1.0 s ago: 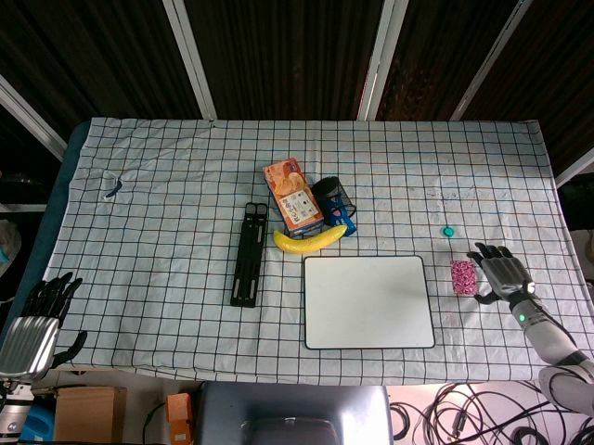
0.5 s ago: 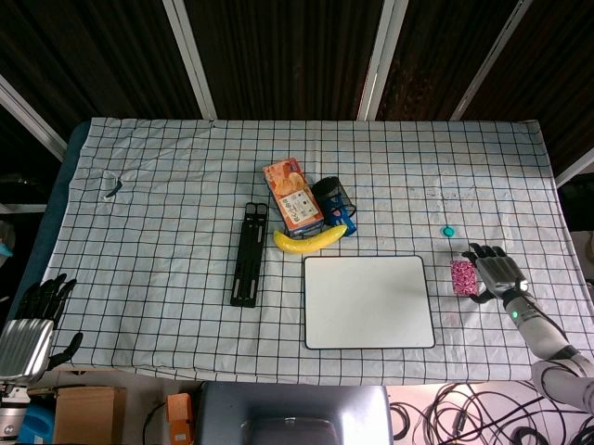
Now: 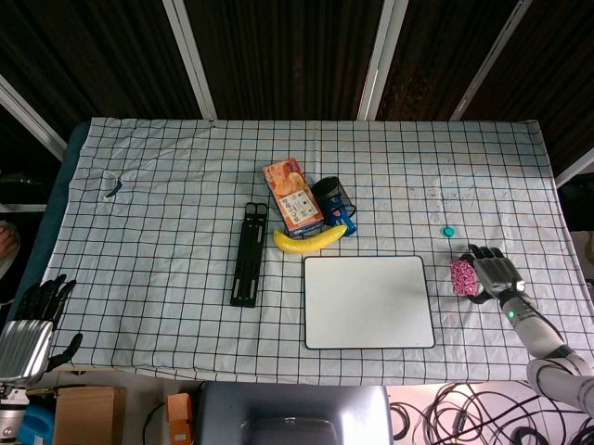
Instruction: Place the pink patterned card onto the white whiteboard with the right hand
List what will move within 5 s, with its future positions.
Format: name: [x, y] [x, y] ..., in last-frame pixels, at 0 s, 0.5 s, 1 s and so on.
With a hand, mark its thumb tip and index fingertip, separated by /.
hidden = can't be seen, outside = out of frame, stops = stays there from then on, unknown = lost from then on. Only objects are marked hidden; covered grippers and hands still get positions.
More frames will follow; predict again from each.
pink patterned card: [463, 277] [464, 277] [447, 265] [381, 285] [367, 297] stops
left robot hand: [80, 335]/[75, 281] [80, 335]/[75, 281] [81, 335]/[76, 281] [81, 336]/[77, 282] [78, 337]/[73, 283] [81, 335]/[77, 282] [87, 332]/[85, 280] stops
right robot hand: [467, 296]/[460, 259] [468, 296]/[461, 259] [454, 286]/[446, 246] [394, 301]/[374, 264] [386, 312]/[362, 269] [440, 268]/[432, 229] [460, 251]/[459, 219] [454, 249]/[455, 224] [450, 248]/[449, 222] [450, 250]/[449, 228] [449, 251]/[448, 230]

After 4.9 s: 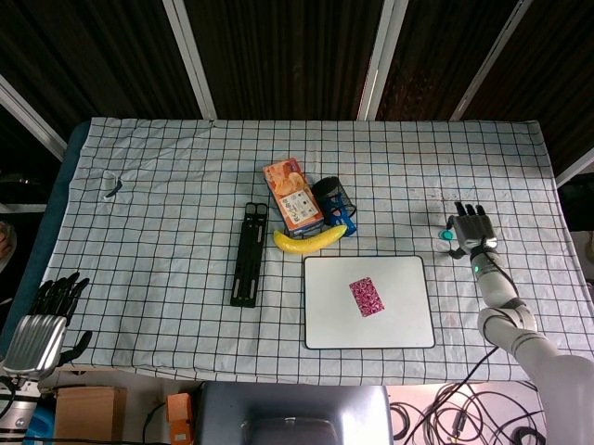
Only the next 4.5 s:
teal round magnet: [447, 235] [447, 237] [448, 240] [449, 244] [451, 245] [450, 245] [437, 248] [397, 271] [373, 287] [367, 293]
right robot hand: [450, 251]/[448, 229] [445, 250]/[446, 232] [446, 251]/[446, 235] [444, 251]/[446, 238] [446, 252]/[448, 239] [447, 252]/[449, 239] [433, 255]/[434, 241] [396, 280]/[393, 265] [374, 296]/[368, 282] [372, 299]/[358, 275]

